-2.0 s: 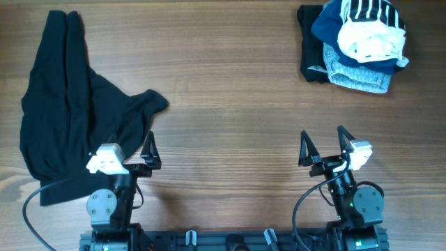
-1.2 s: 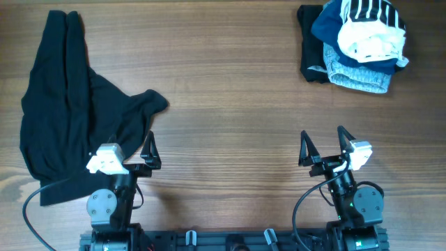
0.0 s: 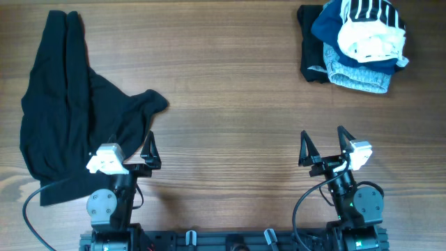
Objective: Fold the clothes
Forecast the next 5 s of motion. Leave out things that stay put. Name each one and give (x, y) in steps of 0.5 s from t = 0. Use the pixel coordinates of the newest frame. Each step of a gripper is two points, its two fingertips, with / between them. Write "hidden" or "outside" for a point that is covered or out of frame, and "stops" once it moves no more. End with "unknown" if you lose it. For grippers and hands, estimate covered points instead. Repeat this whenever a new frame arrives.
robot's left gripper: (115, 134)/(149, 131) (115, 134)/(149, 131) (115, 134)/(149, 131) (115, 134)/(149, 131) (115, 134)/(149, 131) (115, 134)/(149, 131) (115, 133)/(150, 131) (104, 125)/(142, 122) (110, 89)/(145, 78) (149, 106)/(173, 105) (155, 106)/(160, 106)
robot's right gripper: (305, 135)/(339, 129) (305, 135)/(339, 129) (305, 135)/(339, 129) (305, 135)/(339, 129) (305, 135)/(339, 129) (305, 135)/(339, 129) (306, 134)/(341, 128) (310, 115)/(352, 104) (287, 60)/(323, 52) (274, 74)/(305, 72) (274, 76)/(304, 74)

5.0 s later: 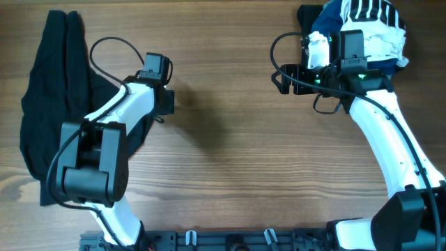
black t-shirt: (75, 117) (99, 89) (165, 57) (189, 51) (192, 51) (199, 50) (213, 68) (225, 95) stops
robot's left gripper: (155, 106)/(160, 106) (170, 44)/(170, 44) outside outside outside outside outside (175, 20)/(193, 18) (153, 36)/(172, 32) (155, 45)/(170, 42) (153, 54)/(153, 54)
robot's right gripper: (274, 76)/(304, 74) (273, 76)/(302, 74) (264, 67)/(292, 63) (247, 69)/(270, 55) (233, 44)/(255, 26) (233, 16)/(238, 15) (285, 55)/(285, 55) (280, 95)/(280, 95) (276, 96)/(277, 96) (275, 93)/(279, 93) (266, 88)/(280, 87)

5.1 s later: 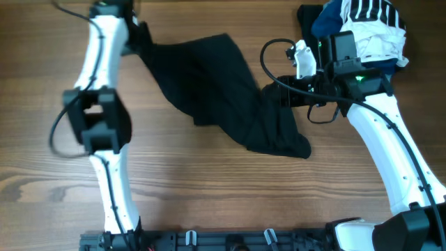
black t-shirt: (224, 93) (188, 91) (192, 92) (202, 77) (211, 81) (209, 91) (203, 92) (198, 90) (197, 89) (197, 82) (205, 68)
robot's left gripper: (140, 46)/(140, 46) outside outside (108, 5)/(108, 5) (86, 18)/(86, 18) (88, 43)/(88, 43) (119, 50)/(119, 50) (99, 53)/(99, 53) (94, 51)/(94, 51) (95, 55)/(95, 55) (64, 26)/(64, 26)
robot's right gripper: (265, 92)/(279, 91) (253, 118)/(269, 116) (245, 118)/(264, 116) (276, 58)/(277, 58) (301, 63)/(301, 63) (285, 60)/(285, 60) (267, 77)/(280, 78) (220, 126)/(240, 118) (207, 153)/(230, 135) (235, 138)/(235, 138) (329, 23)/(329, 23)

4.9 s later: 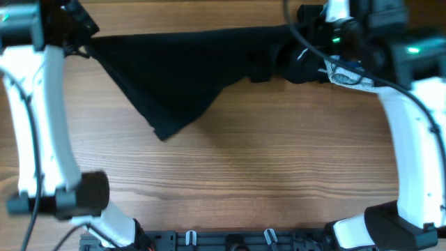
black t-shirt: (197, 66) (237, 75) (192, 80) (210, 32) (214, 29) (219, 51) (208, 82) (236, 19) (230, 36) (226, 51) (221, 69)
robot's left gripper: (75, 35)/(75, 35) outside outside outside (84, 10)/(84, 10) (32, 20)/(32, 20) (25, 14)/(25, 14) outside (97, 28)/(97, 28) (107, 71)/(107, 71) (105, 134)/(105, 134)
robot's right gripper: (314, 28)/(315, 28) (393, 29)/(393, 29) outside outside outside (376, 2)/(376, 2) outside outside outside (306, 31)/(306, 31) (310, 90)/(310, 90)

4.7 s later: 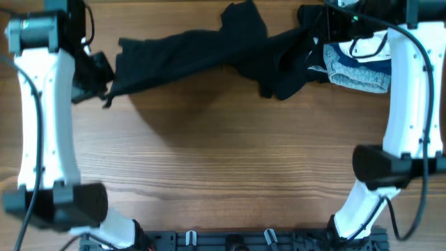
black t-shirt: (226, 54) (218, 78) (209, 102) (208, 96) stops
robot's left gripper: (101, 95)/(101, 95) (112, 155)/(112, 155) (121, 160)/(121, 160) (118, 126)/(119, 126) (119, 116)/(126, 108) (106, 85)/(135, 69) (106, 71)/(137, 64) (107, 79)/(133, 74) (121, 79)/(122, 79) (113, 79)/(113, 79) (113, 79)/(113, 79)
robot's right gripper: (312, 33)/(312, 33) (304, 136)/(304, 136) (294, 136)/(294, 136) (290, 90)/(290, 90) (283, 85)/(286, 85) (280, 40)/(308, 34) (279, 42)/(306, 35) (278, 44)/(303, 38) (267, 35)/(288, 30) outside (242, 28)/(262, 24)

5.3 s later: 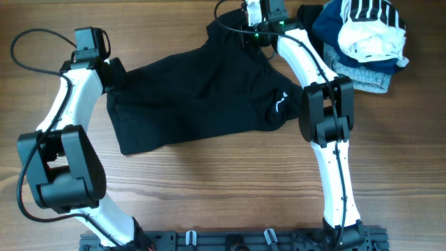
black t-shirt: (207, 93) (207, 95) (207, 94) (207, 94) (207, 89) (210, 97) (213, 106) stops
robot's left gripper: (114, 79)/(114, 79) (115, 79)/(115, 79) (115, 80)/(115, 80) (115, 80)/(115, 80) (112, 71)/(113, 71) (112, 86)/(112, 86) (115, 114)/(115, 114) (107, 131)/(134, 119) (109, 121)/(141, 112) (116, 123)/(144, 119) (135, 118)/(135, 118)
robot's right gripper: (235, 33)/(245, 31) (254, 56)/(256, 55) (246, 13)/(269, 9) (243, 26)/(251, 25) (265, 4)/(265, 4) (277, 47)/(277, 47) (275, 83)/(275, 83) (271, 96)/(279, 95) (257, 53)/(289, 46) (269, 49)/(300, 44) (269, 48)/(301, 45)

